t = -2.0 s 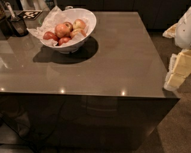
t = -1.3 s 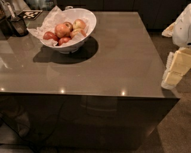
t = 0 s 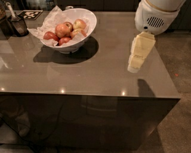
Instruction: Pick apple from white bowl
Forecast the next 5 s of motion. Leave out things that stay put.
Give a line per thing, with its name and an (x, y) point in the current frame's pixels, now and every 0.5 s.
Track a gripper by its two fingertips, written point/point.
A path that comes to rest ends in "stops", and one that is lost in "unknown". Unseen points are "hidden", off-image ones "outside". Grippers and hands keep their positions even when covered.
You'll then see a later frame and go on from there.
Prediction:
robot gripper with yellow fingers: (132, 70)/(138, 23) (116, 57)/(126, 13) (103, 42)/(116, 4) (100, 41)/(112, 4) (89, 38)/(101, 4) (75, 34)/(87, 4) (61, 30)/(72, 4) (59, 29)/(70, 6) (56, 32)/(66, 10) (54, 35)/(63, 14) (53, 37)/(63, 16)

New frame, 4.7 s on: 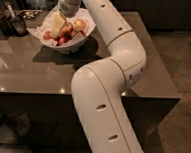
large red-yellow apple: (62, 31) (62, 31) (62, 31) (62, 31) (62, 31) (62, 30) (61, 29) (60, 28) (58, 27) (55, 26) (54, 25)
robot gripper with yellow fingers: (53, 36)/(63, 14) (53, 38)/(63, 16) (55, 39)/(64, 18) (56, 40)/(65, 20) (58, 41)/(66, 21) (59, 40)/(65, 24) (60, 40)/(65, 26) (61, 39)/(64, 27) (61, 36)/(63, 27) (62, 30)/(63, 25) (63, 27)/(63, 24)

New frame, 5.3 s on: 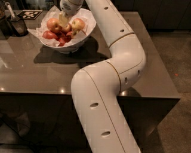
large red-yellow apple: (54, 25) (55, 26) (62, 30) stops
robot gripper with yellow fingers: (62, 27)/(63, 24) (60, 30)/(63, 21) (54, 33)/(64, 14) (54, 35)/(64, 16) (56, 34)/(63, 19) (58, 33)/(63, 23) (57, 33)/(63, 23) (57, 33)/(63, 23) (57, 33)/(63, 23) (56, 35)/(63, 19) (56, 35)/(63, 18)

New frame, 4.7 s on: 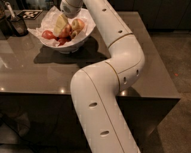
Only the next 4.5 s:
large red-yellow apple: (63, 30) (63, 30) (63, 30) (63, 30) (63, 30) (62, 29) (62, 28) (61, 25) (56, 14) (51, 5)
robot gripper with yellow fingers: (56, 35)/(64, 18) (56, 35)/(63, 18) (56, 35)/(63, 19) (55, 36)/(64, 18) (56, 37)/(64, 20) (58, 36)/(64, 23) (59, 36)/(64, 23) (58, 32)/(63, 20) (53, 21)/(58, 9) (48, 13)/(53, 2)

